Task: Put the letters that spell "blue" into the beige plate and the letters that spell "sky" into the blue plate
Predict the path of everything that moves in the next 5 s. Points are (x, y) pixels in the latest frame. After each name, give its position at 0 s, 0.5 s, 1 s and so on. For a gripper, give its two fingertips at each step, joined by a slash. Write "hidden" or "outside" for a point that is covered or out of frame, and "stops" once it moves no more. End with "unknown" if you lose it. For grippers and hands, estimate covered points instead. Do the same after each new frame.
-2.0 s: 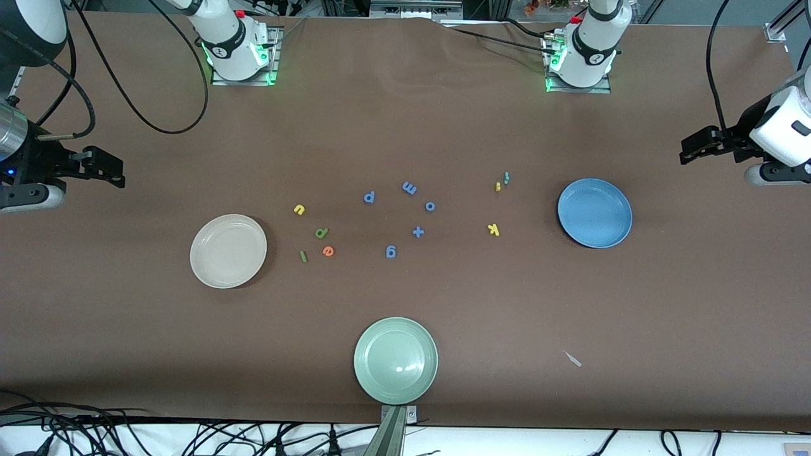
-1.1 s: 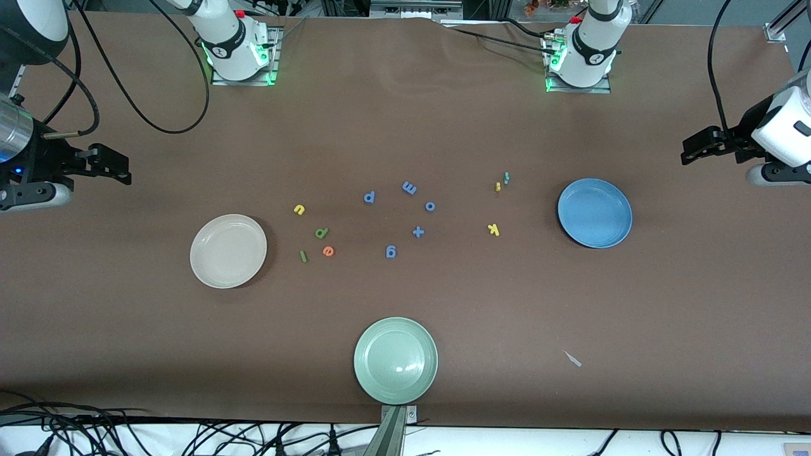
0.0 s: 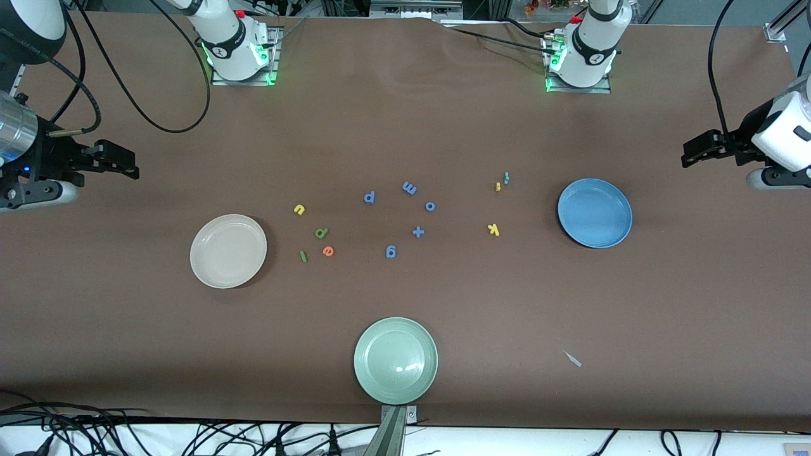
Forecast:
robot's left gripper: (685, 162)/(735, 160) (683, 162)/(734, 161) (683, 164)/(733, 162) (680, 165)/(730, 164) (682, 167)/(732, 166) (683, 172)/(733, 171) (685, 171)/(735, 171) (668, 177)/(715, 178) (596, 204)/(637, 202) (530, 194)/(561, 193) (508, 186)/(534, 190)
robot's right gripper: (86, 182)/(136, 175) (88, 182)/(137, 175) (91, 182)/(139, 175) (93, 182)/(142, 175) (94, 183)/(142, 176) (103, 184)/(151, 176) (105, 183)/(152, 176) (107, 183)/(154, 177) (107, 184)/(154, 179) (146, 196)/(190, 191) (200, 207)/(241, 207)

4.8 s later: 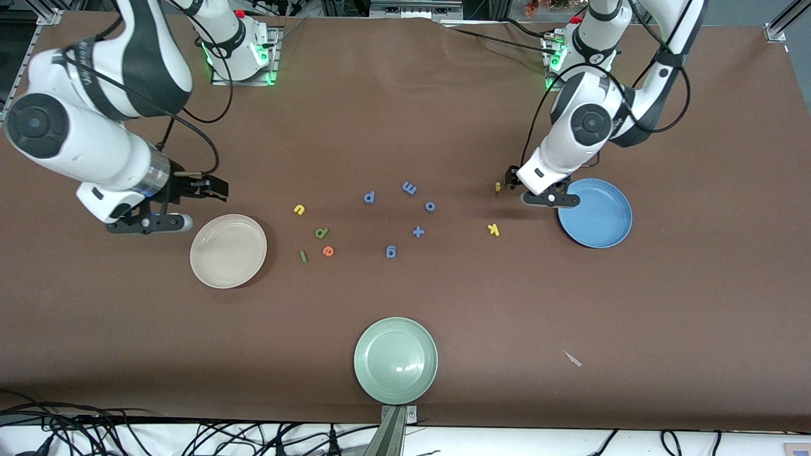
yellow letter u: (299, 209) (299, 209) (299, 209) hidden hidden hidden (299, 210) (284, 218) (258, 233) (231, 248) (231, 249)
robot's left gripper: (512, 186)/(540, 188) (509, 186)/(532, 189) (505, 182)/(527, 186) (501, 179)/(523, 183) (500, 179)/(520, 183) (504, 180)/(516, 182) (508, 180)/(511, 181) (518, 185)/(521, 185) (568, 194)/(572, 194) (591, 201)/(596, 201) (578, 205)/(594, 205)
robot's right gripper: (181, 200)/(223, 198) (232, 211)/(269, 214) (266, 215)/(299, 224) (274, 208)/(304, 218) (280, 203)/(308, 216) (288, 204)/(310, 213) (299, 209)/(307, 212) (279, 213)/(287, 217) (222, 231)/(232, 233) (229, 234)/(255, 241) (288, 236)/(313, 246)

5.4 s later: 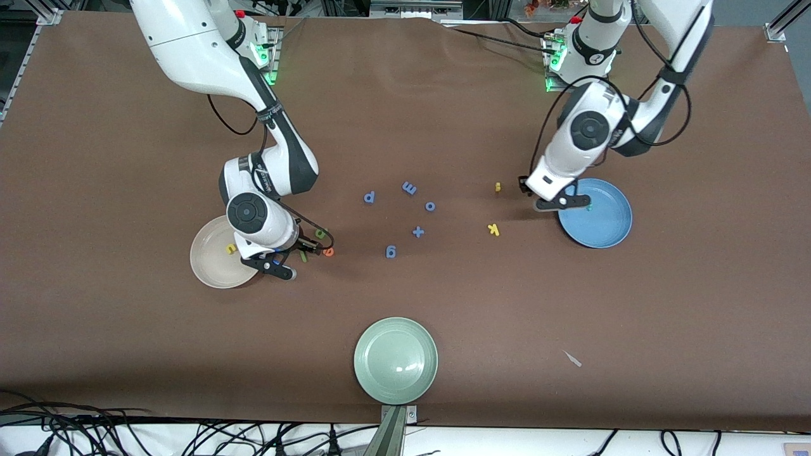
green letter l: (303, 256) (303, 256) (301, 256) (297, 257) (294, 257) hidden hidden hidden hidden (247, 263) (247, 263)
yellow letter s: (498, 186) hidden hidden hidden hidden hidden hidden hidden hidden (585, 212) (585, 212)
robot's left gripper: (528, 192)/(543, 191) (495, 187)/(510, 187) (487, 185)/(500, 185) (487, 185)/(500, 185) (492, 186)/(500, 186) (515, 197)/(519, 196) (568, 204)/(572, 203) (572, 205)/(584, 205) (535, 215)/(550, 212) (504, 229)/(517, 225) (487, 231)/(500, 226)
robot's right gripper: (289, 241)/(313, 250) (287, 245)/(311, 253) (293, 250)/(307, 255) (289, 254)/(299, 257) (287, 256)/(291, 257) (244, 263)/(247, 263) (241, 259)/(247, 260) (266, 252)/(284, 257) (301, 250)/(320, 258) (316, 250)/(335, 258) (321, 248)/(339, 256)

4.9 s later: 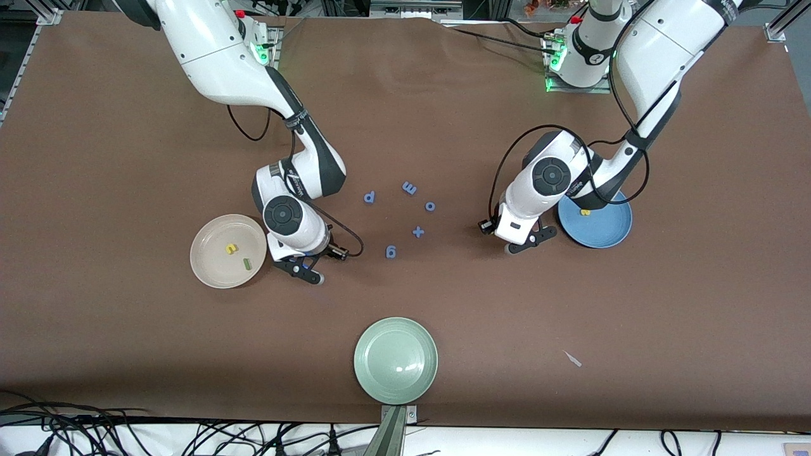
green letter b: hidden hidden hidden (322, 233) (322, 233) (322, 233) (322, 233) (322, 233) (319, 234) (304, 236) (258, 243)
robot's left gripper: (487, 230)/(499, 224) (487, 235)/(500, 230) (483, 232)/(495, 227) (484, 232)/(497, 227) (487, 231)/(494, 228) (508, 237)/(515, 233) (558, 229)/(567, 227) (587, 214)/(596, 213) (583, 215)/(602, 213) (598, 219)/(626, 213) (662, 209)/(702, 196)
robot's right gripper: (321, 248)/(339, 256) (323, 250)/(335, 256) (313, 253)/(322, 257) (240, 248)/(250, 249) (217, 227)/(227, 228) (240, 225)/(260, 228) (293, 222)/(311, 229) (310, 226)/(327, 233) (315, 229)/(325, 233) (302, 234)/(310, 236) (254, 237)/(263, 240)

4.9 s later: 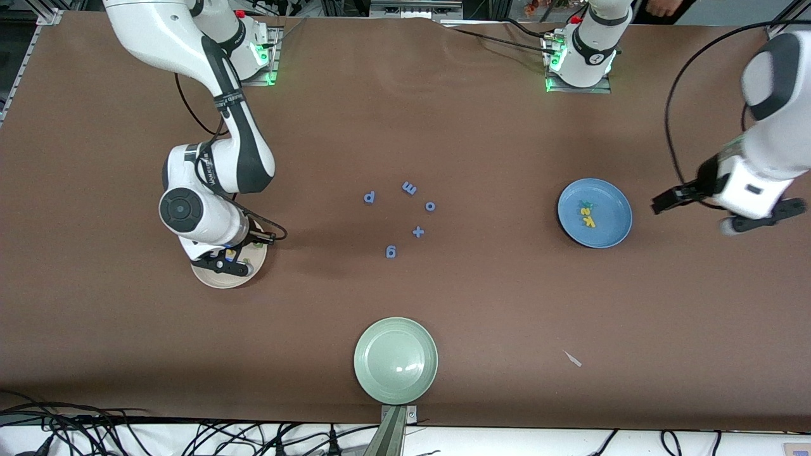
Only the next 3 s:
robot's left gripper: (652, 209)/(692, 197) (701, 208)/(741, 193) (686, 195)/(732, 182) (696, 169)/(747, 162) stops
robot's right gripper: (256, 238)/(265, 240) (239, 237)/(254, 240) (232, 237)/(259, 243) (181, 234)/(223, 240) (128, 212)/(178, 216) (110, 161)/(159, 163) (111, 140)/(160, 142)

